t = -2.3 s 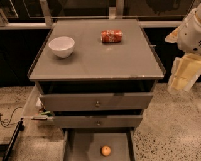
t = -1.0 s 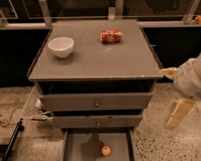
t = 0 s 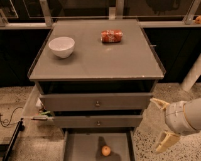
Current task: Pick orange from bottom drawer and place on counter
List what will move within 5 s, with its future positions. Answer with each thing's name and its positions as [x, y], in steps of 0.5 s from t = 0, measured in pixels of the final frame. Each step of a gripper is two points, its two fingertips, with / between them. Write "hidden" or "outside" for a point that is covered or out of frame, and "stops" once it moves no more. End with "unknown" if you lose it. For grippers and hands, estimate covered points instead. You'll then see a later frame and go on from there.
robot gripper: [151, 100]/[156, 152] [146, 111]/[147, 159] [140, 121]/[138, 160] [135, 122]/[130, 160] [133, 122]/[128, 160] [131, 125]/[127, 160] [129, 129]/[126, 160] [126, 132]/[125, 160] [124, 133]/[125, 160] [122, 133]/[122, 160] [118, 135]/[118, 160]

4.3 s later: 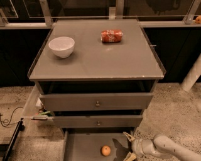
robot gripper: [123, 132]/[124, 160] [119, 134]/[120, 160] [115, 136]/[115, 160] [112, 137]/[112, 160] [111, 138]/[111, 160] [111, 138]/[110, 160] [110, 137]/[108, 160] [109, 136]/[107, 160] [107, 139]/[104, 160] [106, 142]/[104, 157] [105, 143]/[104, 155]

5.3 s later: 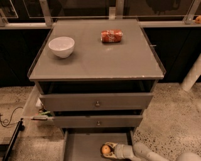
orange: [106, 150] [106, 150] [106, 150] [111, 147] [118, 140] [127, 131] [130, 128] [131, 128] [133, 128] [133, 118] [133, 108]
robot gripper: [105, 143]/[104, 155] [105, 143]/[104, 155] [106, 143]/[104, 155] [110, 140]/[109, 152] [117, 133]/[116, 146] [126, 124]/[125, 137] [128, 121]/[128, 135] [129, 120]/[129, 136] [129, 120]/[130, 137] [128, 109]/[130, 128] [128, 99]/[131, 120]

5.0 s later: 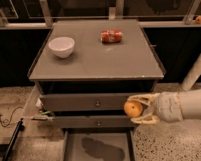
orange: [133, 108] [133, 100] [132, 95] [128, 82] [118, 68] [109, 58] [107, 55] [110, 53] stops
robot gripper: [128, 99]/[131, 120] [128, 89]/[130, 111] [128, 84]/[129, 106] [124, 70]/[125, 91] [115, 57]/[115, 76] [107, 47]/[105, 65] [105, 44]/[102, 61] [109, 43]/[105, 58] stops

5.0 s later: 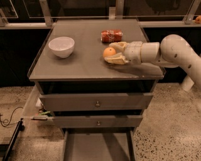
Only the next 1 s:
robot gripper: [109, 45]/[105, 59] [113, 41]/[106, 65] [117, 37]/[106, 72]

